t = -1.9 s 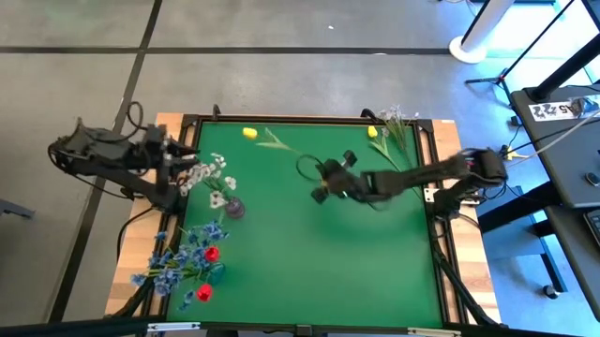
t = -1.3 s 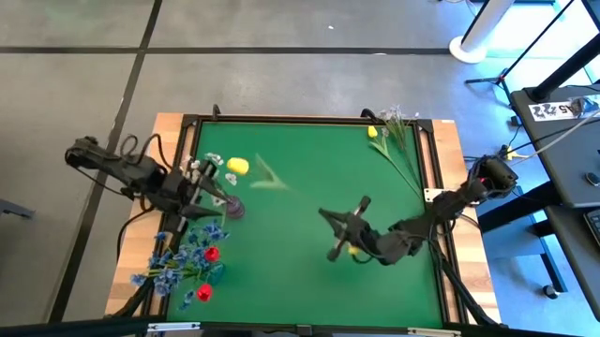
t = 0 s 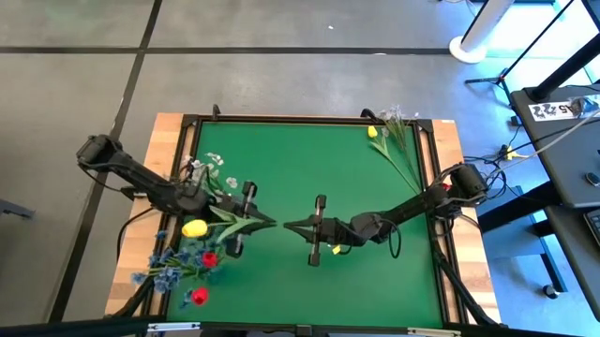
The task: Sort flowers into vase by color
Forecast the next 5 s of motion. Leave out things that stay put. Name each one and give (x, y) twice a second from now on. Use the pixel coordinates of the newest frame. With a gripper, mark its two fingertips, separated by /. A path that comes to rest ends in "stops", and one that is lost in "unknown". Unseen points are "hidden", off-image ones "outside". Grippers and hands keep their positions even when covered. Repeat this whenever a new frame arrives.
yellow tulip: (231, 224) (221, 192) (166, 136) (207, 150) (212, 161) (215, 172) (182, 154) (174, 175) (219, 203) (238, 209) (239, 197)
sparse white flower sprig: (212, 182) (212, 182) (212, 182) (212, 182) (215, 186) (218, 190) (218, 188) (224, 187) (221, 185) (217, 184) (217, 193)
robot's left gripper: (275, 224)/(274, 226) (263, 197)/(263, 198) (218, 139)/(218, 139) (224, 143)/(224, 143) (235, 178)/(235, 178) (236, 175)/(236, 175) (224, 162)/(224, 162) (217, 208)/(217, 208) (242, 208)/(242, 208) (251, 204)/(251, 204) (246, 195)/(246, 195)
robot's right gripper: (284, 225)/(284, 225) (286, 242)/(289, 226) (288, 239)/(292, 221) (288, 240)/(292, 222) (288, 240)/(292, 223) (288, 240)/(292, 222) (288, 240)/(292, 222) (288, 238)/(292, 220) stops

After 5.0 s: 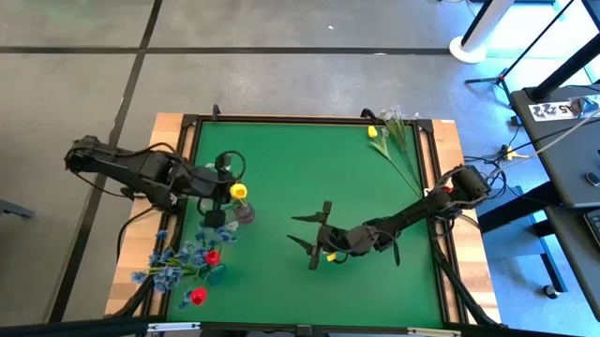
yellow tulip: (239, 196) (242, 197) (241, 196) (243, 196) (248, 206) (252, 208) (255, 201) stops
sparse white flower sprig: (217, 194) (219, 195) (219, 193) (218, 193) (220, 193) (220, 191) (220, 190) (219, 205) (216, 213) (214, 210) (211, 207)
purple glass vase: (244, 213) (245, 215) (246, 216) (246, 216) (245, 216) (245, 216) (245, 216) (245, 217) (245, 220) (245, 223) (245, 227)
robot's left gripper: (246, 196)/(246, 196) (252, 200)/(252, 200) (253, 199)/(253, 199) (251, 198)/(251, 198) (249, 204)/(248, 208) (249, 194)/(248, 204) (256, 194)/(255, 204) (253, 192)/(254, 196) (250, 191)/(250, 192) (249, 199)/(249, 206) (256, 186)/(254, 197)

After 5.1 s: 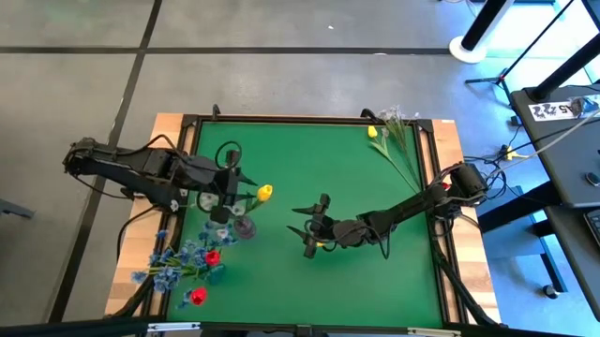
yellow tulip: (256, 201) (263, 191) (273, 193) (270, 195) (263, 197) (256, 201) stops
yellow tulip: (387, 155) (387, 155) (387, 155) (387, 155) (387, 155) (387, 155) (387, 155) (387, 155) (375, 156) (337, 161) (308, 180)
robot's left gripper: (257, 186)/(255, 196) (246, 158)/(245, 167) (251, 183)/(250, 191) (252, 187)/(251, 195) (251, 193)/(249, 201) (250, 191)/(248, 199) (227, 201)/(225, 210) (219, 168)/(219, 176) (227, 162)/(228, 169) (223, 156)/(224, 163) (269, 182)/(268, 196)
robot's right gripper: (287, 226)/(292, 210) (324, 187)/(334, 174) (297, 205)/(303, 192) (265, 209)/(268, 191) (254, 205)/(258, 188) (265, 213)/(267, 197) (324, 177)/(333, 165) (372, 141)/(384, 137) (374, 139)/(378, 138) (319, 135)/(320, 135) (300, 186)/(300, 185)

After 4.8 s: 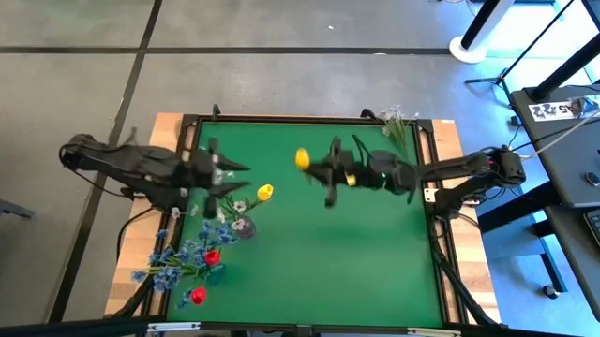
yellow tulip: (307, 168) (310, 199) (304, 187) (302, 194) (301, 201) (278, 190) (226, 154) (213, 148) (225, 161) (235, 170) (233, 159)
robot's left gripper: (247, 169)/(247, 181) (294, 195)/(292, 209) (312, 190)/(308, 203) (296, 197)/(294, 206) (308, 202)/(304, 216) (306, 206)/(306, 208) (240, 155)/(240, 156) (230, 171)/(230, 171) (241, 188)/(241, 189) (246, 177)/(246, 178) (245, 164)/(245, 164)
robot's right gripper: (300, 161)/(300, 160) (305, 200)/(304, 199) (299, 188)/(299, 187) (303, 203)/(302, 201) (295, 208)/(294, 205) (291, 205)/(290, 199) (307, 223)/(304, 197) (304, 228)/(304, 205) stops

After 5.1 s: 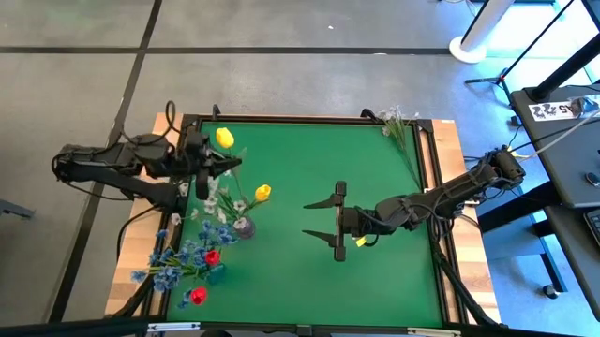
yellow tulip: (232, 157) (235, 165) (241, 181) (246, 195) stops
dense white flower bunch: (399, 136) (399, 136) (399, 136) (399, 136) (399, 136) (392, 135) (381, 133) (369, 131) (343, 165) (306, 224) (278, 252)
robot's left gripper: (242, 161)/(242, 162) (243, 170)/(243, 170) (252, 188)/(252, 188) (252, 198)/(252, 202) (230, 189)/(228, 201) (231, 197)/(226, 209) (239, 207)/(235, 219) (233, 197)/(228, 209) (228, 175)/(227, 189) (207, 179)/(202, 193) (210, 182)/(206, 195)
robot's right gripper: (302, 231)/(303, 208) (302, 231)/(303, 209) (302, 232)/(303, 210) (304, 223)/(308, 203) (316, 193)/(324, 178) (372, 132)/(386, 127) (400, 139)/(411, 135) (386, 141)/(387, 140) (324, 153)/(324, 152) (295, 237)/(295, 236) (269, 248)/(269, 247)

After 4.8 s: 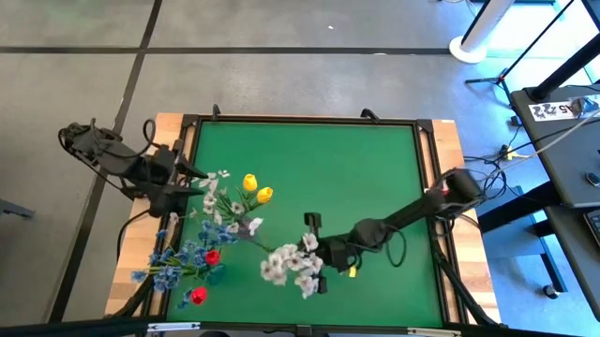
yellow tulip: (256, 203) (254, 202) (252, 200) (251, 198) (251, 194) (251, 193) (247, 187) (247, 186) (253, 187) (260, 183) (262, 184)
yellow tulip: (247, 195) (245, 193) (244, 190) (243, 188) (242, 187) (241, 186) (238, 182) (238, 182) (244, 181) (251, 180) (254, 183)
dense white flower bunch: (284, 259) (270, 242) (256, 224) (247, 210) (246, 202) (247, 203) (247, 202) (247, 201) (245, 202) (251, 213) (261, 243)
sparse white flower sprig: (217, 204) (217, 199) (217, 193) (215, 189) (212, 187) (212, 187) (215, 185) (216, 184) (219, 180) (225, 188) (233, 199)
purple glass vase: (245, 227) (244, 226) (243, 225) (242, 224) (240, 221) (239, 219) (237, 217) (236, 216) hidden hidden (247, 225)
robot's left gripper: (208, 180)/(204, 194) (209, 182)/(206, 195) (210, 179)/(207, 193) (204, 170)/(202, 184) (194, 156)/(197, 167) (192, 164)/(196, 175) (205, 190)/(209, 201) (218, 199)/(220, 210) (228, 201)/(231, 212) (243, 208)/(245, 220) (252, 216)/(253, 228)
robot's right gripper: (282, 256)/(282, 256) (260, 232)/(260, 231) (256, 216)/(256, 215) (246, 210)/(246, 209) (249, 202)/(249, 202) (250, 205)/(250, 205) (248, 206)/(248, 206) (249, 206)/(249, 205) (248, 205)/(249, 204) (255, 218)/(255, 217) (266, 239)/(267, 238)

